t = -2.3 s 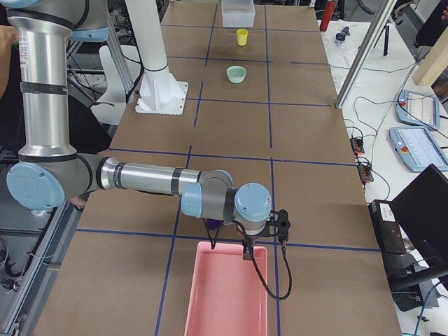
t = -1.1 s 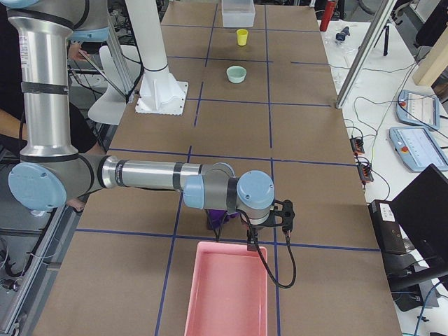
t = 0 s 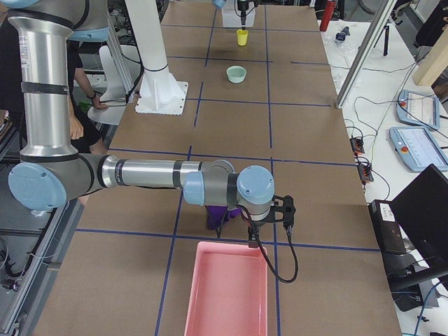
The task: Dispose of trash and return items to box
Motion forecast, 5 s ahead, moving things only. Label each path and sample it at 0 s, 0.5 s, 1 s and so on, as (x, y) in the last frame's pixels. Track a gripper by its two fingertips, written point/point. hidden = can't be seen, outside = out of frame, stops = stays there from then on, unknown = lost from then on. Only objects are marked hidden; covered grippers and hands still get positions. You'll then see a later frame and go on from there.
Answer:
purple cloth: (225, 209) (225, 209) (225, 209) (225, 209) (225, 209) (225, 209) (225, 209) (225, 209) (228, 202) (231, 190) (236, 181)
yellow cup: (242, 37) (242, 37) (243, 36) (243, 36) (246, 29) (258, 15) (264, 8) (267, 2) hidden hidden hidden
robot's left gripper: (243, 28)/(242, 33) (241, 32)/(240, 37) (241, 36)/(241, 39) (241, 36)/(241, 36) (244, 29)/(244, 29) (255, 18)/(255, 18) (265, 4)/(265, 4) outside outside outside outside
robot's right gripper: (255, 213)/(254, 240) (255, 213)/(254, 240) (256, 211)/(256, 237) (257, 201)/(258, 227) (254, 186)/(253, 210) (241, 179)/(239, 200) (231, 183)/(230, 202) (227, 191)/(225, 208) (225, 200)/(224, 205) (225, 194)/(225, 195) (232, 173)/(232, 174)

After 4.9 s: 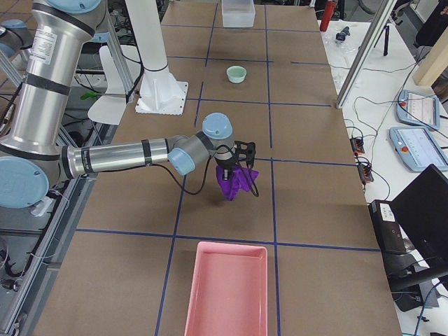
purple cloth: (234, 181) (245, 182) (251, 192) (258, 203) (255, 218) (253, 234) (242, 261) (222, 300) (220, 304) stops
robot's left gripper: outside outside (242, 0)/(242, 1) (239, 9)/(239, 9) (240, 10)/(239, 11) outside/(245, 5) outside outside outside outside/(263, 3) (255, 17)/(255, 22)
robot's right gripper: (231, 175)/(231, 176) (241, 173)/(241, 175) (248, 185)/(248, 186) (250, 195)/(250, 197) (251, 201)/(251, 203) (249, 217)/(250, 219) (234, 265)/(234, 267) (217, 299)/(217, 301) (217, 275)/(219, 295) (229, 244)/(231, 271) (242, 218)/(241, 244)

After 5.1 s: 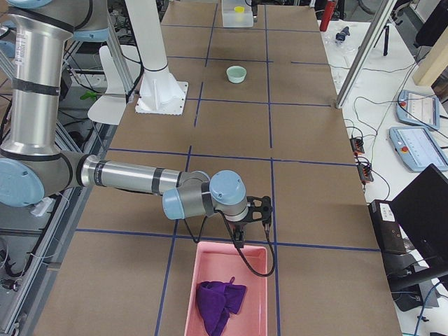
pale green bowl: (237, 74) (237, 74) (237, 74) (236, 74) (236, 74) (239, 69) (248, 54) (253, 34) (258, 15) hidden hidden
robot's left gripper: (254, 20)/(254, 25) (242, 43)/(244, 47) (236, 60)/(239, 66) (232, 69)/(235, 75) (232, 73)/(233, 75) (233, 71)/(233, 71) (245, 53)/(245, 53) (254, 37)/(254, 37) (259, 15)/(259, 15) outside outside
robot's right gripper: (242, 216)/(242, 241) (242, 208)/(242, 233) stops

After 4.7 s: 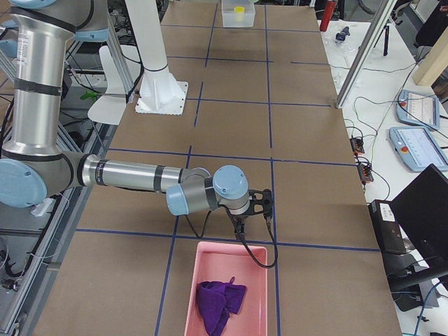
robot's right gripper: (243, 208)/(243, 233) (243, 208)/(243, 233) (243, 208)/(243, 233) (243, 208)/(243, 233) (242, 208)/(243, 233) (242, 207)/(243, 232) (242, 208)/(242, 233) (239, 212)/(238, 236) (239, 198)/(236, 222) stops

